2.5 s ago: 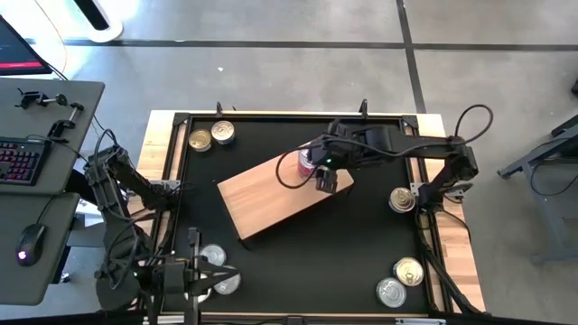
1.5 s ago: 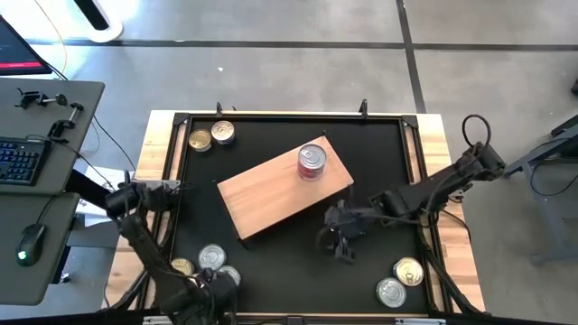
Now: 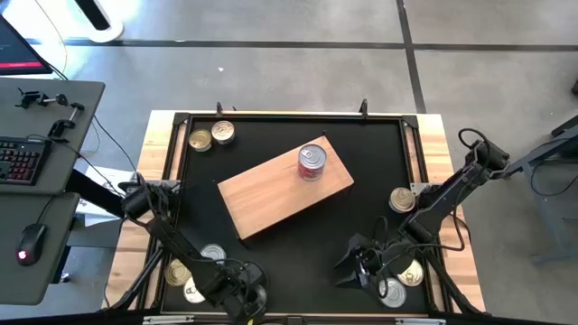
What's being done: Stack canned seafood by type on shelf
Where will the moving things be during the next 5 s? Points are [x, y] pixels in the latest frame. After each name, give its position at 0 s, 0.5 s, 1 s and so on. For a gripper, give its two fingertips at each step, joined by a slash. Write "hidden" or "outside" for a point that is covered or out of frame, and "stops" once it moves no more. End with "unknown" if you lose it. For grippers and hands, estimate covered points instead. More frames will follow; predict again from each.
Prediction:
red-labelled can with silver lid: hidden hidden [325, 267] [325, 267] [324, 266] [324, 265] [325, 264] [325, 263] [323, 263] [321, 260] [320, 257]
left gripper: [261, 278]/[244, 298] [291, 269]/[277, 290] [321, 261]/[309, 283] [329, 259]/[319, 280] [321, 262]/[313, 281] [319, 262]/[312, 281] [320, 260]/[313, 281] [321, 259]/[315, 281] [321, 258]/[315, 280] [318, 255]/[316, 278] [311, 256]/[312, 278]
right gripper: [334, 284]/[333, 267] [343, 286]/[342, 268] [352, 288]/[351, 269] [350, 286]/[346, 266] [341, 281]/[334, 261] [335, 278]/[327, 258] [331, 277]/[324, 258] [327, 276]/[322, 257] [328, 275]/[322, 257] [330, 275]/[325, 257] [331, 273]/[327, 258]

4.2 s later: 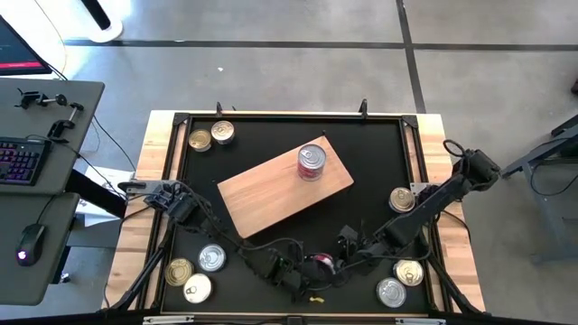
red-labelled can with silver lid: [322, 263] [320, 258] [320, 257] [320, 257] [320, 257] [321, 257] [321, 256] [323, 252] [330, 237] [337, 221] [326, 186]
left gripper: [321, 257]/[315, 280] [317, 254]/[317, 277] [304, 262]/[302, 282] [298, 265]/[293, 285] [302, 261]/[297, 281] [305, 257]/[300, 278] [306, 256]/[302, 277] [304, 253]/[300, 273] [290, 243]/[288, 255] [276, 233]/[275, 237] [273, 245]/[272, 248]
right gripper: [329, 275]/[323, 256] [331, 275]/[327, 257] [329, 269]/[326, 259] [327, 266]/[327, 258] [327, 268]/[329, 254] [326, 269]/[331, 249] [319, 267]/[328, 246] [318, 263]/[328, 242] [326, 249]/[336, 226] [335, 235]/[344, 210] [325, 193]/[332, 176]

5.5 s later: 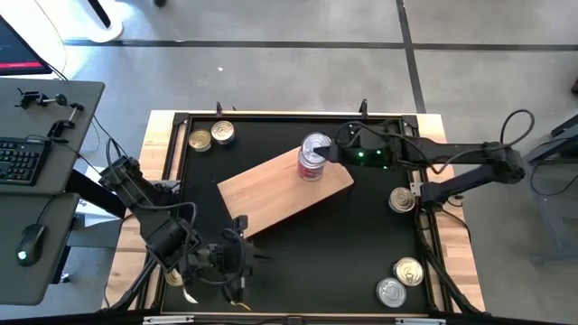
left gripper: [270, 256]/[269, 259] [266, 258]/[266, 261] [266, 258]/[266, 261] [266, 258]/[266, 261] [266, 258]/[266, 261] [266, 258]/[266, 261] [266, 258]/[266, 261] [265, 258]/[264, 261] [264, 258]/[263, 261] [266, 256]/[265, 258] [275, 243]/[274, 246]
right gripper: [314, 152]/[320, 143] [307, 144]/[312, 141] [309, 144]/[313, 140] [309, 145]/[313, 141] [310, 145]/[313, 141] [305, 151]/[313, 142] [310, 152]/[316, 141] [313, 153]/[320, 137] [318, 153]/[322, 134] [325, 161]/[326, 141] [328, 206]/[337, 194]

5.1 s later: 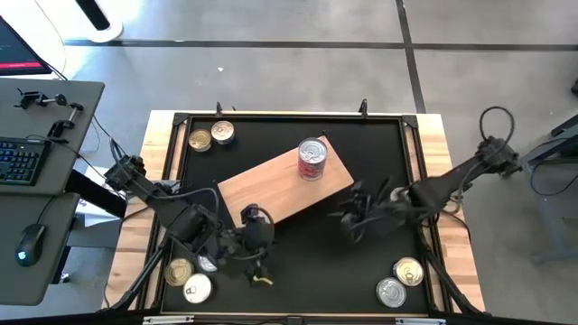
red-labelled can with silver lid: [312, 154] [312, 154] [312, 154] [312, 154] [314, 151] [317, 145] stops
left gripper: [277, 240]/[276, 244] [270, 241]/[269, 245] [262, 242]/[261, 246] [261, 244]/[260, 247] [262, 244]/[261, 247] [262, 244]/[261, 247] [262, 244]/[261, 247] [264, 245]/[264, 248] [277, 255]/[276, 258] [308, 289]/[307, 292] [322, 293]/[320, 296]
right gripper: [329, 215]/[339, 204] [314, 199]/[321, 192] [302, 183]/[307, 180] [304, 177]/[310, 174] [307, 172]/[312, 169] [310, 165]/[315, 162] [309, 170]/[316, 166] [314, 207]/[327, 196] [374, 260]/[386, 246] [392, 276]/[405, 258] [380, 277]/[391, 257]

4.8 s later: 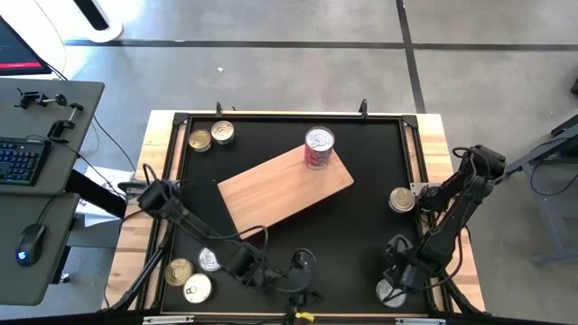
can with gold lid: hidden hidden hidden hidden [363, 258] [363, 258] [358, 258] [329, 259] [310, 261] stops
can with silver lid: [390, 292] [379, 305] [379, 305] hidden hidden [395, 274] stops
left gripper: [322, 295]/[321, 299] [321, 289]/[318, 292] [311, 271]/[305, 285] [313, 265]/[306, 283] [314, 260]/[308, 282] [316, 262]/[310, 285] [318, 279]/[314, 290] [309, 277]/[303, 290] [301, 267]/[293, 286] [301, 262]/[294, 284] [303, 260]/[295, 281]
right gripper: [391, 277]/[404, 258] [364, 277]/[373, 255] [342, 275]/[341, 254] [357, 286]/[358, 265] [372, 297]/[375, 277] [374, 290]/[376, 270] [356, 277]/[357, 256] [327, 273]/[327, 252] [319, 276]/[319, 258] [318, 277]/[318, 261] [314, 274]/[314, 257]

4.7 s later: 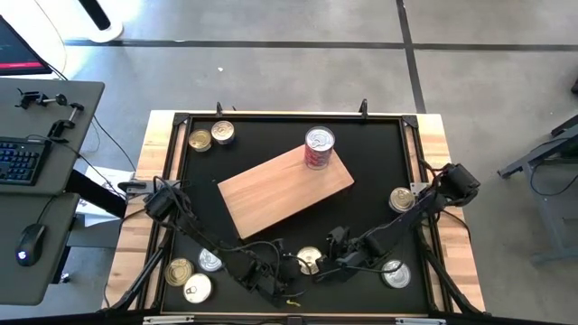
can with gold lid: [309, 260] [308, 258] [305, 260] [303, 266] [307, 271] [308, 272] [309, 270] [312, 269] hidden hidden [301, 209]
left gripper: [303, 261]/[295, 283] [303, 259]/[295, 281] [303, 258]/[296, 280] [296, 263]/[290, 284] [300, 264]/[294, 284] [286, 270]/[279, 289] [268, 274]/[264, 287] [268, 258]/[266, 262] [260, 252]/[259, 256] [233, 242]/[232, 246] [231, 235]/[230, 238]
right gripper: [315, 276]/[315, 260] [312, 273]/[312, 255] [311, 272]/[312, 255] [312, 276]/[312, 259] [310, 277]/[309, 261] [309, 278]/[303, 263] [305, 280]/[306, 260] [304, 279]/[310, 258] [305, 279]/[310, 258] [302, 268]/[310, 248] [294, 221]/[312, 204]

